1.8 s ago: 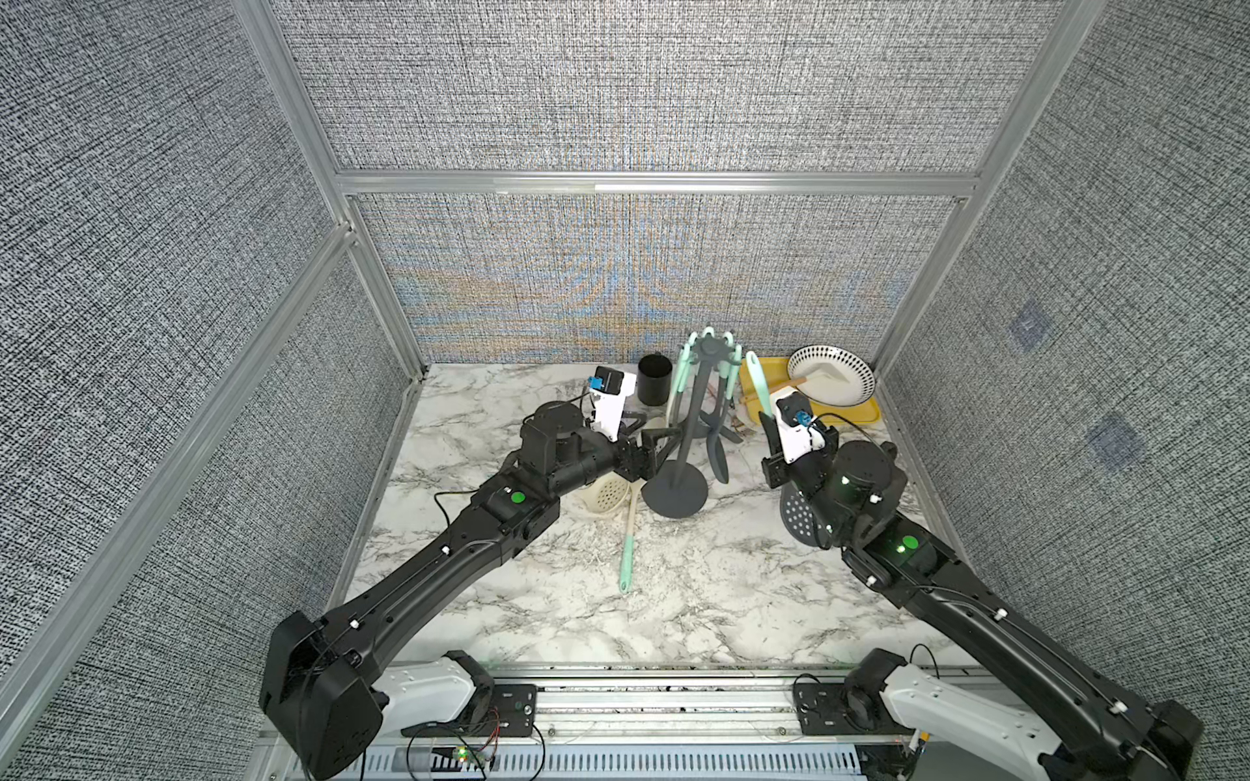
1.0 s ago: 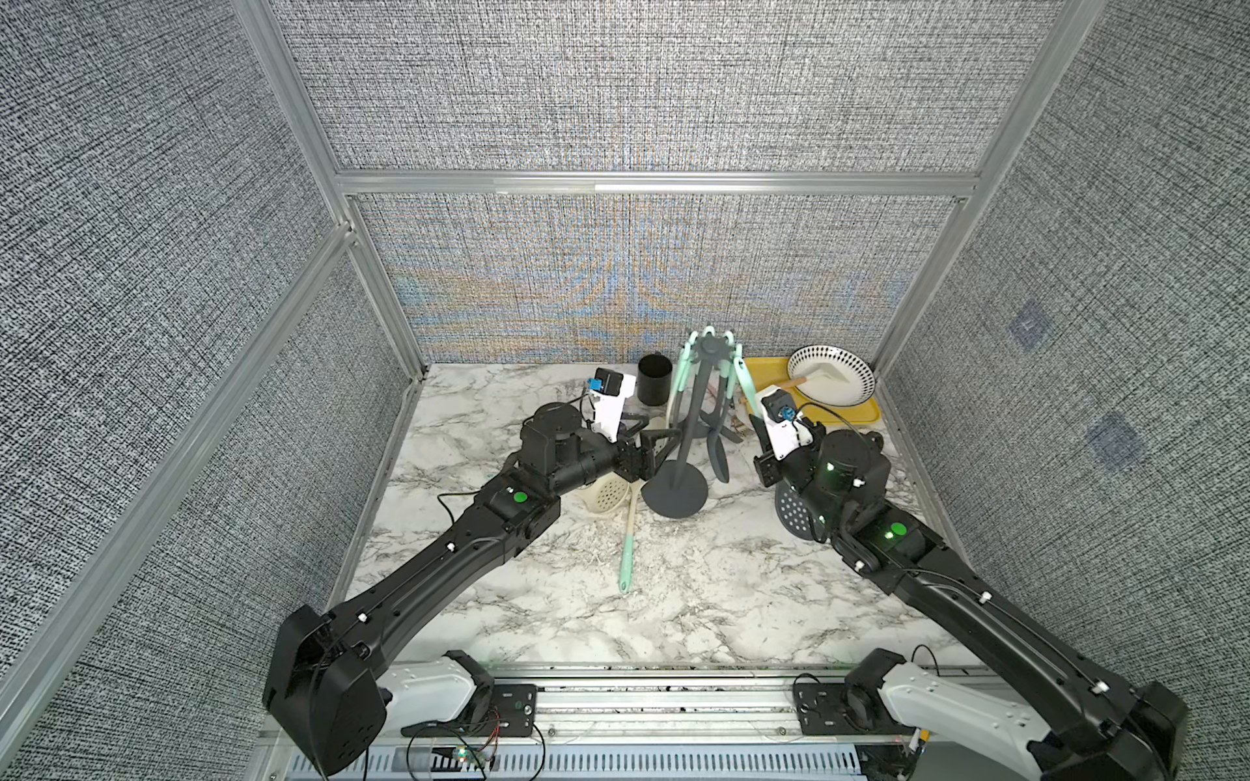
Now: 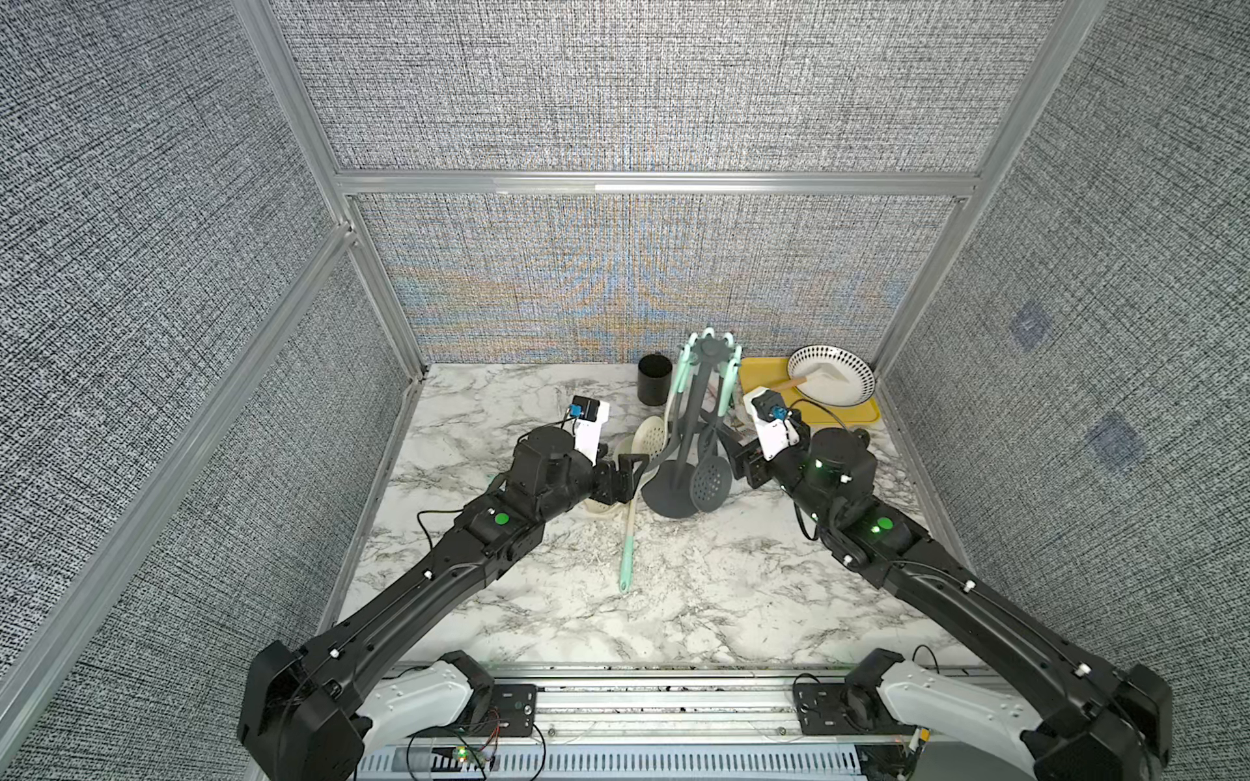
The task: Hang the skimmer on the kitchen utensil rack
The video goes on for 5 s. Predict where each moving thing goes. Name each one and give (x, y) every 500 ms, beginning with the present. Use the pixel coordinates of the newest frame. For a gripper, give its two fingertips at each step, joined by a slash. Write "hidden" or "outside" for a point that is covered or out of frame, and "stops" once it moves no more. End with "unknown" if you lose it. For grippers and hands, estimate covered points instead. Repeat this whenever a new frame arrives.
cream skimmer with mint handle: (564, 490) (564, 490) (564, 490) (564, 490) (563, 490) (533, 487) (543, 476) (584, 460) (595, 459) (593, 464) (611, 479)
robot's left gripper: (608, 447)/(647, 458) (568, 525)/(604, 528) (540, 524)/(568, 507) (533, 518)/(557, 499) (527, 528)/(550, 509) (515, 534)/(537, 511) (490, 496)/(518, 477) (518, 462)/(540, 456) (522, 421)/(533, 422) (526, 408)/(530, 408) (580, 424)/(584, 424)
robot's right gripper: (719, 429)/(758, 406) (700, 519)/(731, 490) (629, 549)/(660, 527) (607, 505)/(642, 496) (613, 490)/(632, 487) (619, 489)/(622, 489) (616, 471)/(619, 472) (670, 488)/(672, 490) (676, 494)/(678, 495) (668, 491)/(678, 496) (645, 496)/(691, 464)

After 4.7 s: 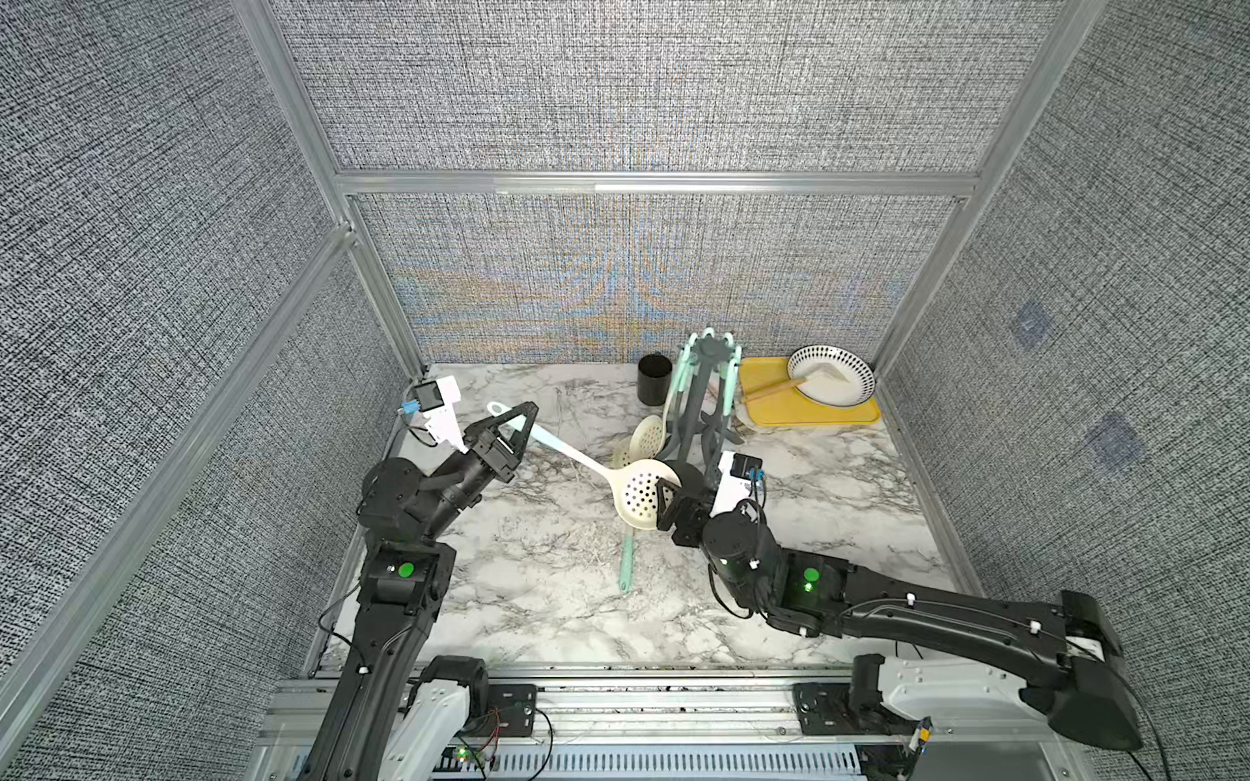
cream skimmer with mint handle: (592, 463) (621, 488) (647, 509) (648, 508) (664, 512) (720, 508) (758, 494) (746, 484) (735, 474) (727, 468) (719, 462)
robot's left gripper: (531, 405)/(535, 405) (600, 432)/(604, 433) (607, 432)/(612, 433) (609, 433)/(614, 433) (604, 430)/(623, 432) (619, 422)/(652, 442) (666, 429)/(702, 456) stops
robot's right gripper: (661, 481)/(702, 489) (625, 510)/(661, 465) (607, 487)/(629, 462) (604, 475)/(616, 462) (615, 475)/(622, 468) (707, 468)/(715, 464) (752, 438)/(761, 437) (717, 433)/(726, 431) (719, 427)/(727, 425) (713, 427)/(721, 425) (708, 421)/(717, 419)

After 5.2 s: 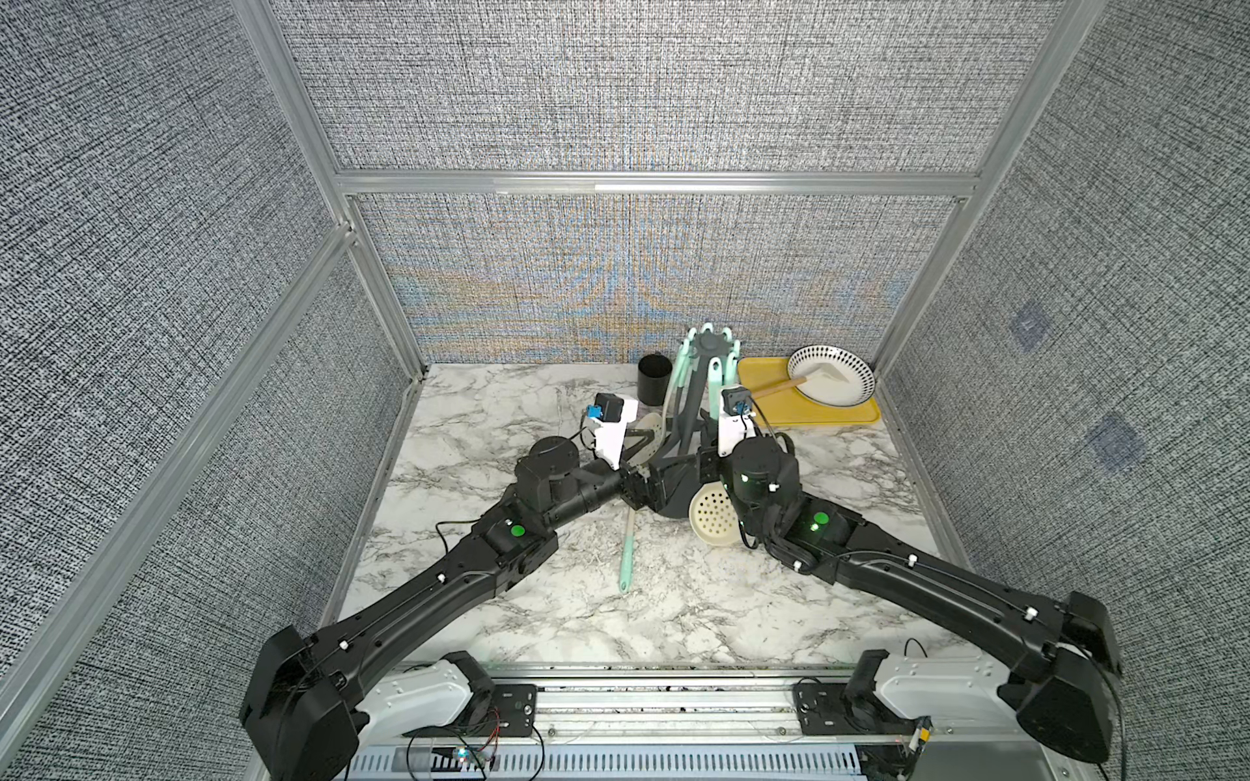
cream skimmer with mint handle: (631, 510) (631, 510) (631, 510) (611, 509) (590, 508) (570, 508) (589, 474) (607, 441) (676, 519) (689, 519) (696, 523)
robot's left gripper: (654, 434)/(693, 459) (616, 455)/(659, 472) (600, 525)/(638, 537) (606, 534)/(635, 541) (608, 533)/(619, 535) (567, 533)/(572, 533) (546, 482)/(551, 483) (574, 459)/(577, 464) (621, 492)/(619, 497) (643, 489)/(640, 493) (653, 488)/(651, 492)
robot's right gripper: (707, 419)/(716, 418) (700, 440)/(751, 425) (708, 509)/(746, 495) (722, 501)/(760, 490) (723, 502)/(760, 491) (725, 501)/(761, 490) (721, 485)/(756, 471) (731, 451)/(769, 438) (743, 468)/(777, 436) (686, 529)/(698, 495) (679, 534)/(687, 510)

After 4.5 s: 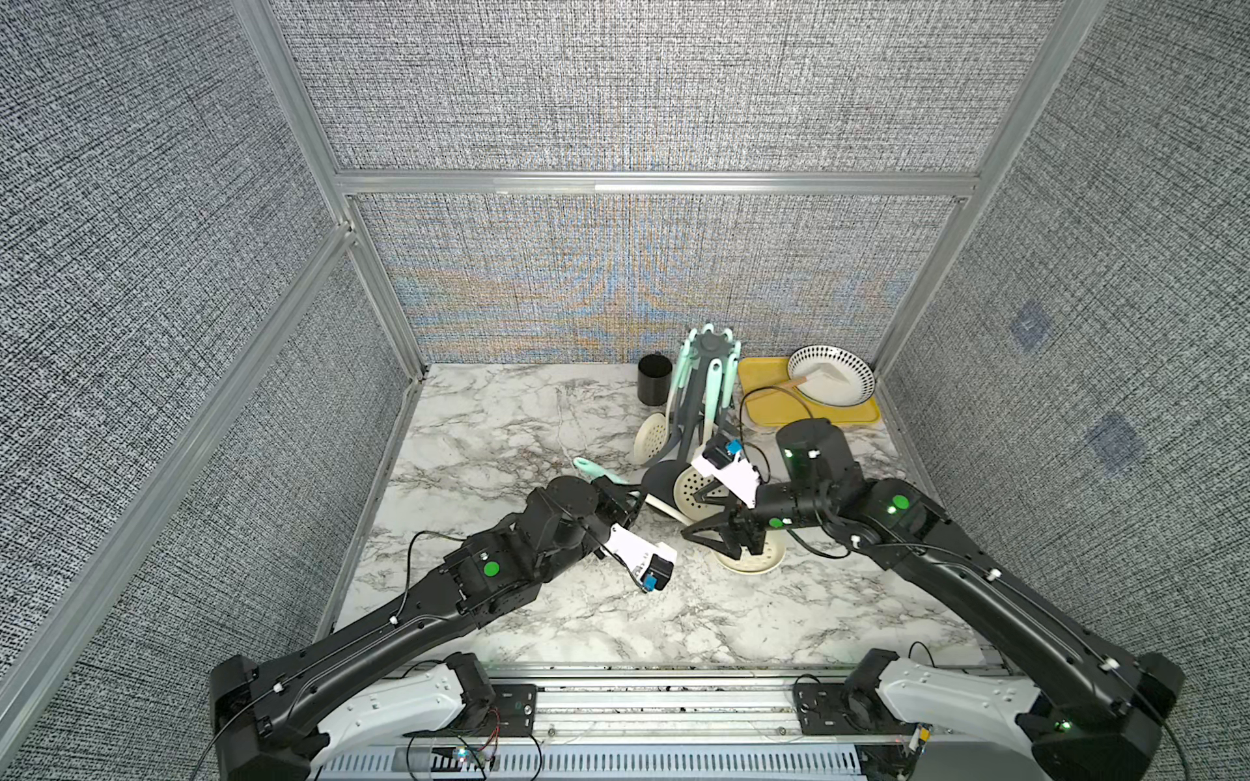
cream skimmer with mint handle: (689, 519) (697, 524) (708, 521) (716, 507) (703, 470) (677, 460) (673, 456) (675, 460) (681, 469) (669, 491) (658, 513)
robot's left gripper: (644, 489)/(642, 493) (652, 489)/(650, 492) (658, 471)/(649, 492) (590, 446)/(642, 501) (598, 446)/(646, 454) (630, 405)/(675, 406) (650, 409)/(683, 412) (662, 420)/(672, 421) (662, 423)/(667, 425) (661, 463)/(664, 467) (680, 504)/(682, 511)
robot's right gripper: (683, 532)/(695, 498) (680, 535)/(687, 512) (684, 534)/(686, 527) (694, 514)/(698, 508) (686, 468)/(692, 464) (666, 460)/(673, 457) (662, 456)/(669, 454) (659, 461)/(666, 458) (665, 469)/(685, 459) (719, 461)/(748, 429) (704, 469)/(705, 445)

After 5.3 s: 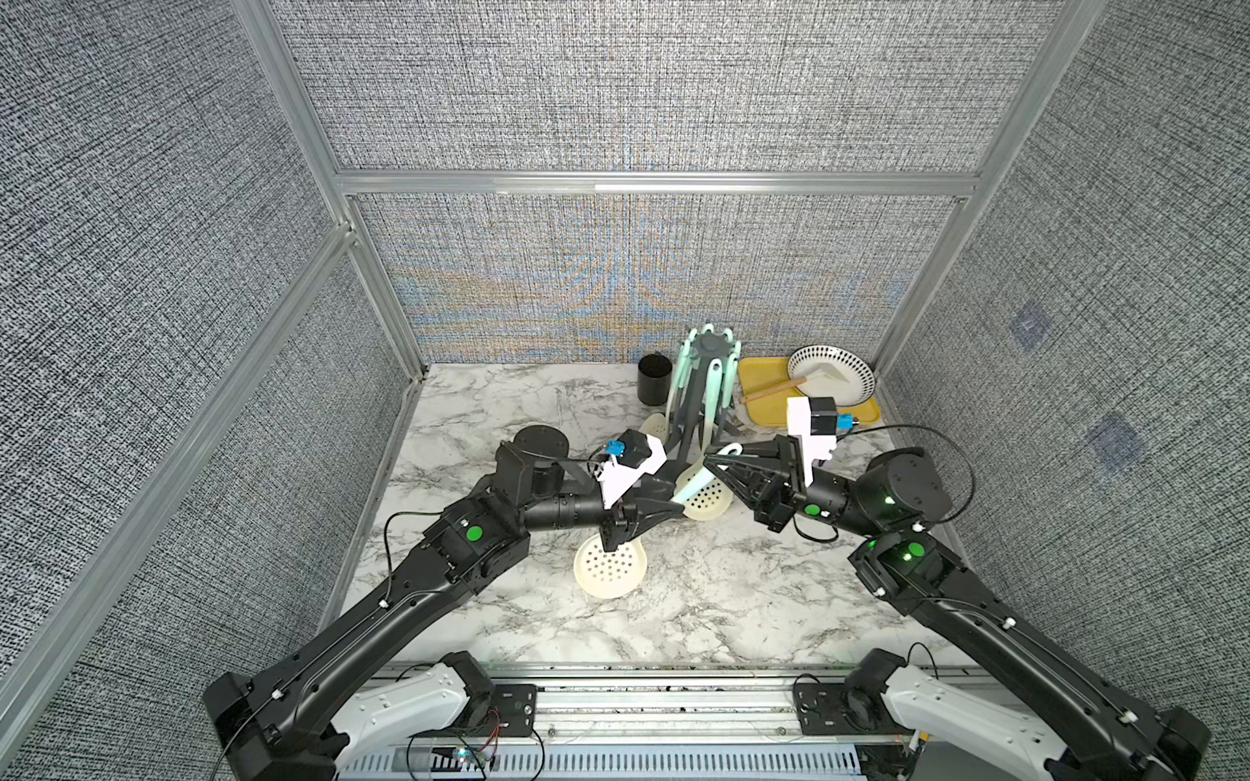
cream skimmer with mint handle: (652, 525) (652, 493) (652, 494) (641, 487) (637, 492) (651, 466) (650, 459) (645, 459) stops
robot's left gripper: (675, 488)/(683, 509) (673, 457)/(686, 479) (671, 455)/(680, 468) (670, 451)/(675, 458) (668, 451)/(675, 460) (667, 419)/(677, 423) (666, 407)/(675, 411) (671, 406)/(680, 411) (674, 407)/(683, 412) (670, 413)/(678, 419) (672, 395)/(680, 401)
robot's right gripper: (706, 457)/(707, 450) (693, 416)/(697, 414) (681, 424)/(685, 423) (676, 428)/(680, 426) (693, 435)/(718, 417) (771, 429)/(810, 426) (762, 447)/(792, 439) (758, 453)/(787, 442) stops

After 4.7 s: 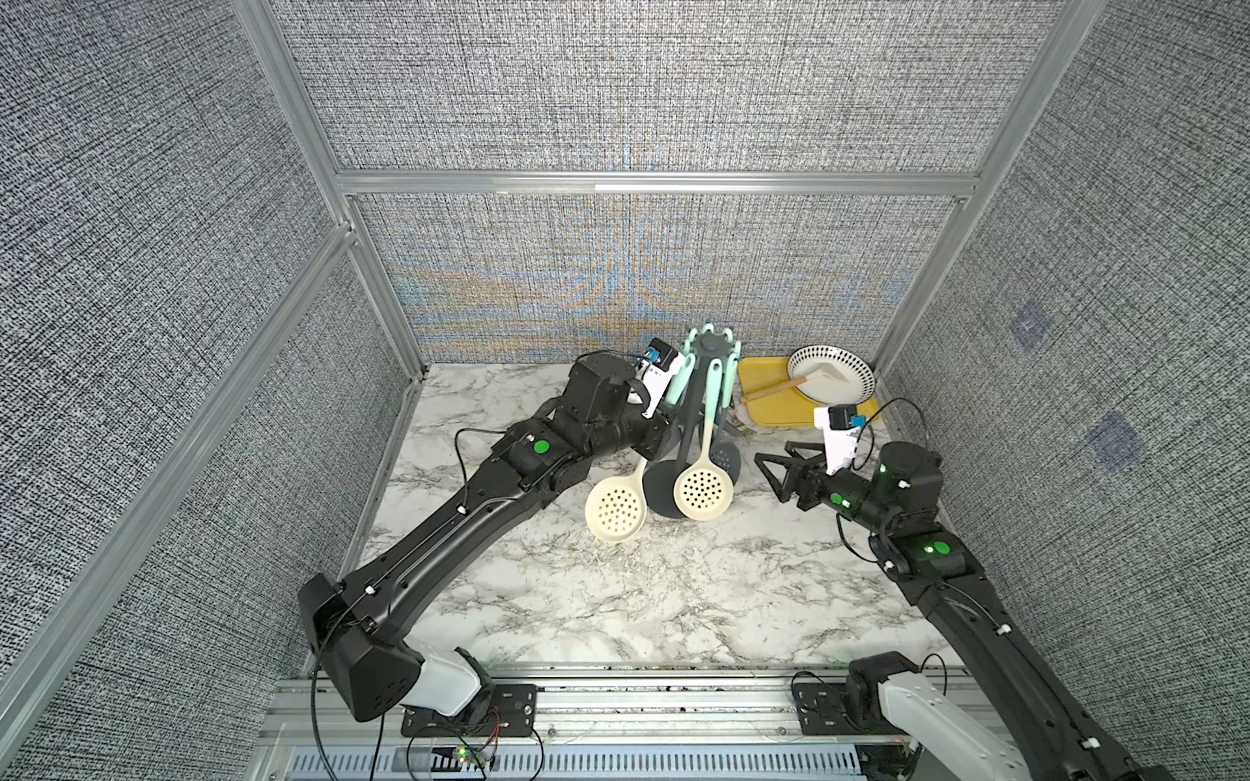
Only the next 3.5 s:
cream skimmer with mint handle: (639, 455) (642, 450) (647, 447) (654, 445) (663, 442) (672, 440) stops
robot's left gripper: (669, 404)/(677, 410) (672, 397)/(681, 402) (674, 403)/(682, 408) (679, 400)/(687, 405) (639, 395)/(684, 422) (510, 465)/(566, 473) (466, 476)/(515, 478) (463, 465)/(512, 463)
robot's right gripper: (756, 456)/(785, 445) (756, 456)/(784, 446) (755, 457)/(783, 446) (755, 460)/(783, 450) (760, 456)/(793, 444) (802, 452)/(854, 458) (806, 474)/(855, 481) (790, 476)/(838, 474)

